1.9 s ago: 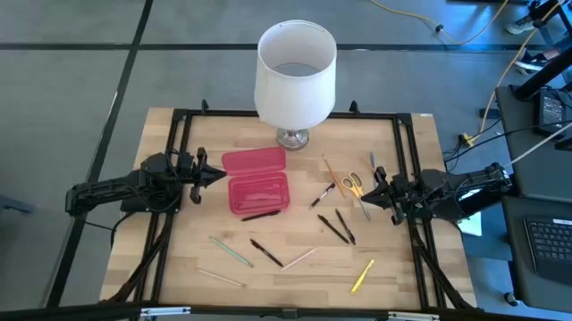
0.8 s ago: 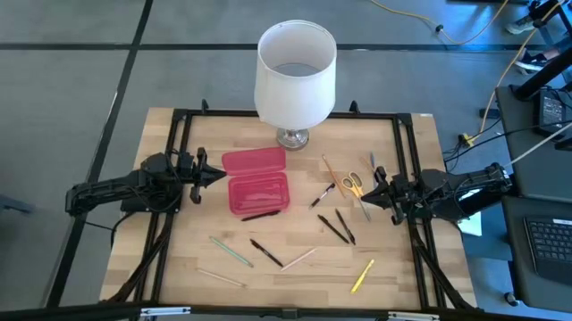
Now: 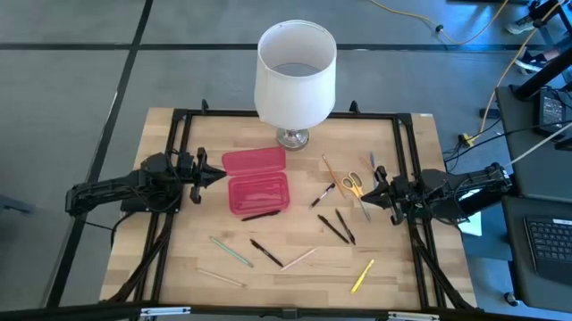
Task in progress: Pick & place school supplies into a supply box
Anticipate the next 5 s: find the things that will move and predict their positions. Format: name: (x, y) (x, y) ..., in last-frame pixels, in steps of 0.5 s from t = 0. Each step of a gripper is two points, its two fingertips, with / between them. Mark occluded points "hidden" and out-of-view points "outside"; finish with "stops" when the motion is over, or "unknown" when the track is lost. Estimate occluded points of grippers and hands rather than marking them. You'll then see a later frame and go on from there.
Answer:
robot's left gripper: (227, 174)/(227, 175) (227, 174)/(227, 175) (227, 172)/(227, 176) (227, 169)/(226, 179) (227, 165)/(226, 176) (213, 154)/(211, 165) (234, 160)/(233, 173) (256, 182)/(256, 194) (262, 221)/(261, 233) (256, 223)/(257, 234) (254, 219)/(257, 229)

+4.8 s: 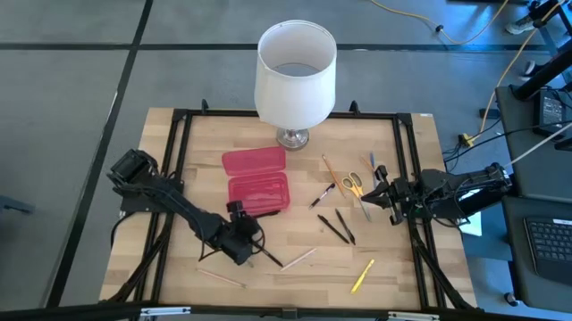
black pen: (261, 216) (261, 216) (261, 216) (263, 224) (267, 226) (268, 228) (269, 230) (268, 232) (257, 214) (257, 195) (257, 196)
robot's left gripper: (254, 219)/(256, 230) (252, 218)/(255, 228) (252, 217)/(255, 226) (251, 219)/(254, 227) (257, 229)/(258, 233) (256, 231)/(257, 235) (257, 231)/(258, 234) (258, 232)/(258, 234) (255, 212)/(255, 214) (249, 196)/(250, 198) (249, 196)/(250, 198)

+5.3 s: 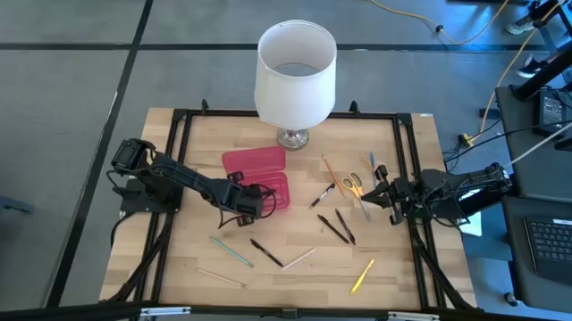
robot's left gripper: (249, 196)/(250, 198) (249, 196)/(249, 198) (249, 195)/(250, 198) (249, 194)/(250, 196) (250, 194)/(250, 196) (257, 196)/(257, 197) (265, 194)/(265, 196) (260, 194)/(260, 197) stops
robot's right gripper: (362, 199)/(361, 198) (363, 197)/(363, 196) (369, 175)/(369, 174) (356, 170)/(357, 169) (361, 176)/(361, 175) (357, 178)/(359, 175) (362, 180)/(368, 173) (379, 176)/(386, 171) (380, 175)/(386, 169) (379, 178)/(384, 172) (378, 181)/(384, 175)

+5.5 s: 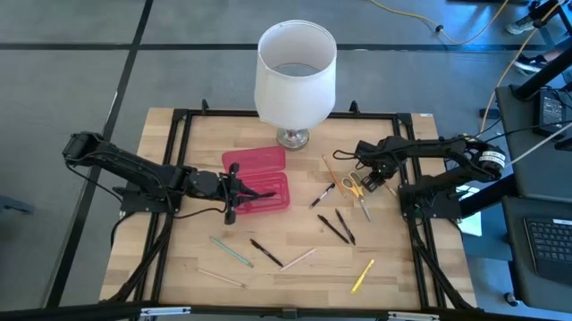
orange pencil: (379, 177) (373, 175) (366, 174) (353, 173) (317, 176) (300, 192) (294, 200) (294, 200) (294, 201) (293, 206) (291, 210)
robot's left gripper: (260, 195)/(259, 198) (260, 195)/(259, 197) (260, 195)/(259, 197) (261, 195)/(261, 197) (277, 202)/(277, 204) (287, 205)/(287, 205) (293, 208)/(293, 208) (293, 208)/(293, 208) (295, 206)/(295, 206) (295, 199)/(295, 199) (295, 192)/(295, 192)
robot's right gripper: (379, 181)/(383, 178) (380, 181)/(381, 180) (382, 177)/(383, 176) (350, 176)/(351, 175) (314, 181)/(314, 179) (295, 199)/(295, 197) (292, 203)/(292, 201) (292, 203)/(291, 201) (292, 204)/(292, 203) (292, 208)/(292, 206) (291, 214)/(290, 212)

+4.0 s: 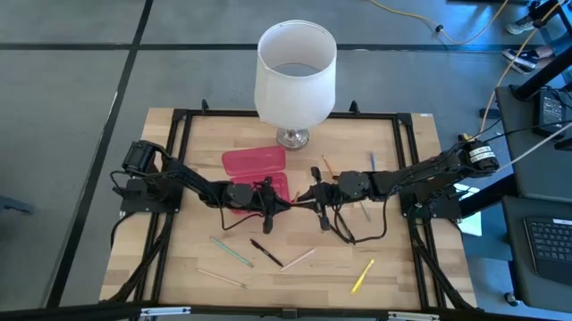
orange pencil: (294, 201) (293, 206) (291, 210) (291, 212) (291, 214) (291, 215) (291, 215) (289, 212) stops
robot's left gripper: (295, 206)/(295, 206) (295, 199)/(295, 199) (295, 192)/(295, 192) (295, 190)/(295, 191) (293, 194)/(293, 195) (290, 214)/(290, 215) (290, 214)/(289, 216) (291, 212)/(289, 217) (293, 207)/(292, 213) stops
robot's right gripper: (292, 204)/(292, 203) (292, 208)/(292, 206) (291, 214)/(290, 212) (291, 218)/(290, 216) (291, 218)/(290, 217) (292, 221)/(292, 219) (291, 221)/(291, 219) (288, 218)/(288, 216) (286, 213)/(286, 211) stops

